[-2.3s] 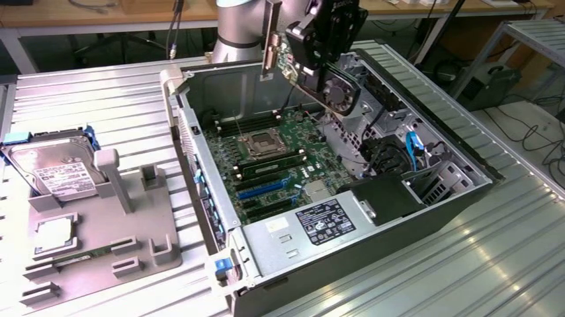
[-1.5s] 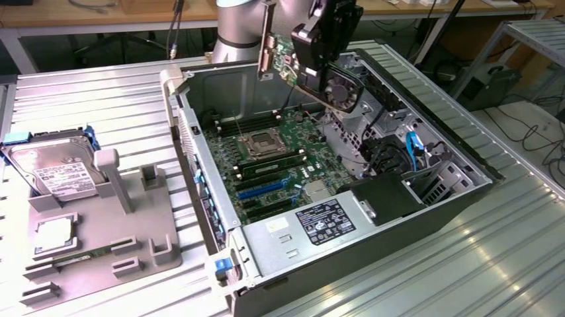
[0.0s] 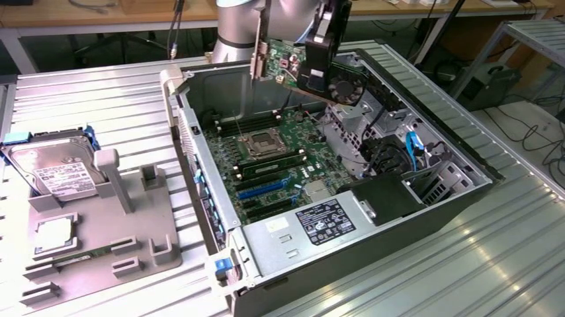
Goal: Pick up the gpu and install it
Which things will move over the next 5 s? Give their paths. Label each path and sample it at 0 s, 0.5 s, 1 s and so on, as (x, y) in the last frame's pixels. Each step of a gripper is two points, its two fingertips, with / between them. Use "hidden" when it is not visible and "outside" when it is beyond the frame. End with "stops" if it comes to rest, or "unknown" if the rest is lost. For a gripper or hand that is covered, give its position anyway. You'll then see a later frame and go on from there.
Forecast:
graphics card: (308, 72) (307, 73) (306, 73) (305, 74) (304, 77) (302, 80) (301, 84) (300, 86) (299, 87) (298, 89) (289, 99)
gripper: (319, 80)/(316, 87) (319, 79)/(317, 87) (317, 78)/(318, 86) (315, 77)/(319, 85) (314, 80)/(319, 88) (313, 82)/(318, 90) (311, 86)/(316, 94) (309, 90)/(314, 98) (309, 91)/(315, 98) (307, 92)/(312, 100) (297, 103)/(303, 111)

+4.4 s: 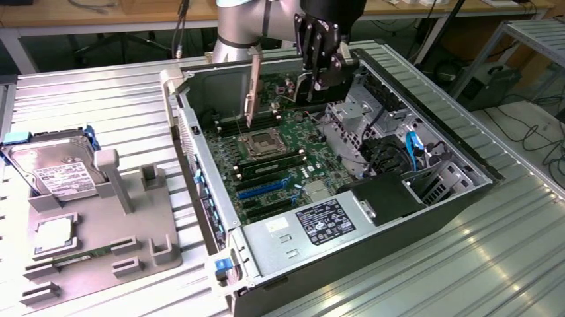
graphics card: (299, 87) (291, 97) (286, 105) (281, 114) (279, 117) (277, 122) (276, 128) (274, 135) (273, 142) (271, 148) (269, 154)
gripper: (309, 91)/(314, 98) (300, 101)/(305, 109) (293, 107)/(298, 115) (289, 113)/(294, 121) (287, 117)/(291, 125) (286, 121)/(290, 128) (282, 126)/(287, 134) (283, 135)/(288, 143) (280, 139)/(285, 147) (279, 143)/(284, 151) (279, 151)/(284, 159)

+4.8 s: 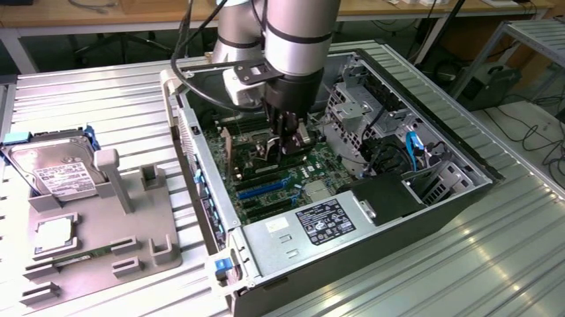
graphics card: (270, 152) (268, 157) (265, 161) (263, 166) (261, 169) (260, 172) (259, 173) stops
gripper: (278, 146)/(283, 154) (277, 155)/(282, 163) (274, 161)/(278, 168) (272, 166)/(277, 174) (270, 169)/(274, 176) (268, 170)/(272, 178) (267, 172)/(271, 179) stops

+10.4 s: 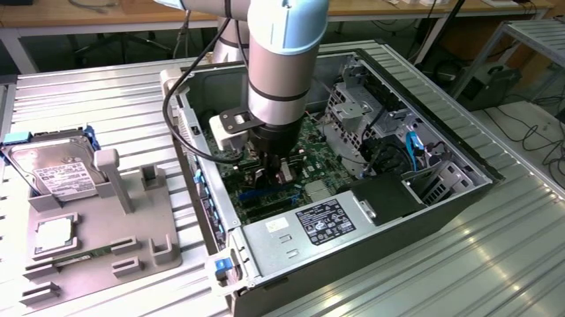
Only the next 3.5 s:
gripper: (266, 178)/(270, 186) (265, 181)/(269, 189) (264, 184)/(267, 191) (264, 183)/(267, 191) (264, 177)/(269, 188) (266, 166)/(272, 177) (267, 160)/(273, 171) (270, 164)/(270, 166)

